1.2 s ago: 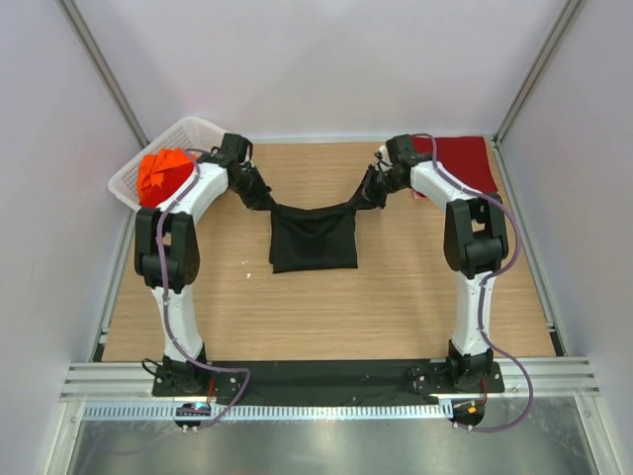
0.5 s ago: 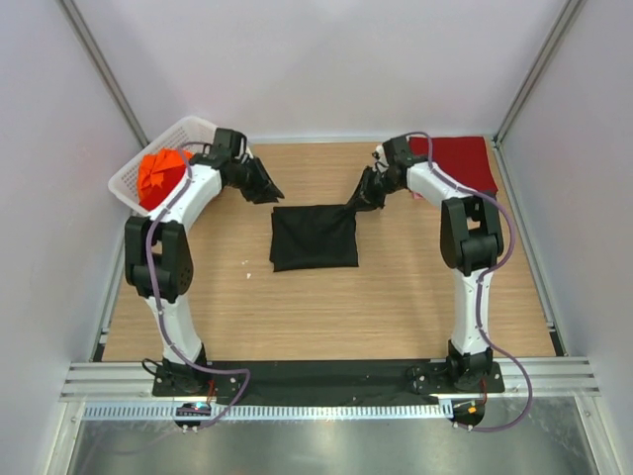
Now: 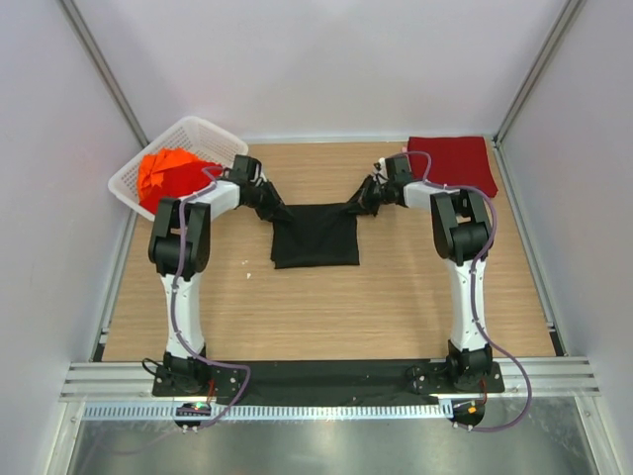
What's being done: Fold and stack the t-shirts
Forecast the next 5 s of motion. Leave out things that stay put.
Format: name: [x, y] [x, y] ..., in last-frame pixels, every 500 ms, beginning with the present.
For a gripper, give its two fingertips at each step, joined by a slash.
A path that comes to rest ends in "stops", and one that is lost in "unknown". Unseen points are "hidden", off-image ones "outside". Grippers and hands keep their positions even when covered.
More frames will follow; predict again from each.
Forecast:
robot's left gripper: [291, 218]/[293, 216] [290, 210]/[293, 207] [293, 218]/[297, 215] [291, 245]/[295, 242] [288, 250]/[292, 248] [297, 239]/[301, 237] [291, 264]/[295, 262] [291, 260]/[297, 256] [286, 258]/[292, 254] [281, 268]/[288, 264] [277, 274]/[284, 270]
robot's right gripper: [341, 211]/[341, 211] [346, 200]/[346, 201] [356, 210]/[358, 211] [330, 221]/[331, 221] [338, 258]/[338, 258] [341, 237]/[341, 237] [358, 258]/[359, 259] [356, 217]/[376, 225] [348, 209]/[365, 214] [343, 214]/[355, 217] [344, 217]/[344, 217]

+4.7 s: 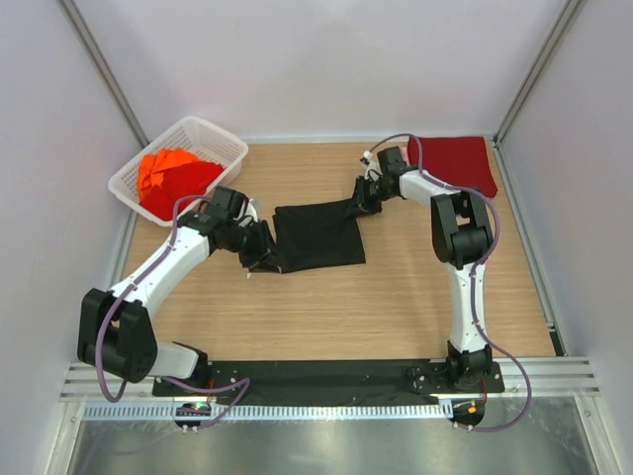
black t-shirt: [318, 236] [323, 234] [373, 206] [408, 158] [418, 156] [426, 155] [434, 151] [442, 156] [445, 161] stops
robot's left gripper: [280, 270]/[287, 266] [272, 281]/[279, 276] [268, 295]/[275, 291] [266, 307]/[273, 303] [269, 304]/[276, 299] [272, 299]/[279, 294] [274, 298]/[280, 294] [277, 294]/[284, 289] [282, 285]/[288, 280] [287, 281]/[293, 276] [287, 277]/[293, 273]
robot's right gripper: [345, 218]/[347, 218] [352, 213]/[352, 213] [389, 176]/[389, 176] [417, 128]/[417, 128] [429, 123]/[429, 123] [432, 123]/[432, 123] [443, 119]/[443, 119] [451, 122]/[451, 122] [459, 129]/[459, 129] [469, 145]/[478, 143] [483, 132]/[511, 130]

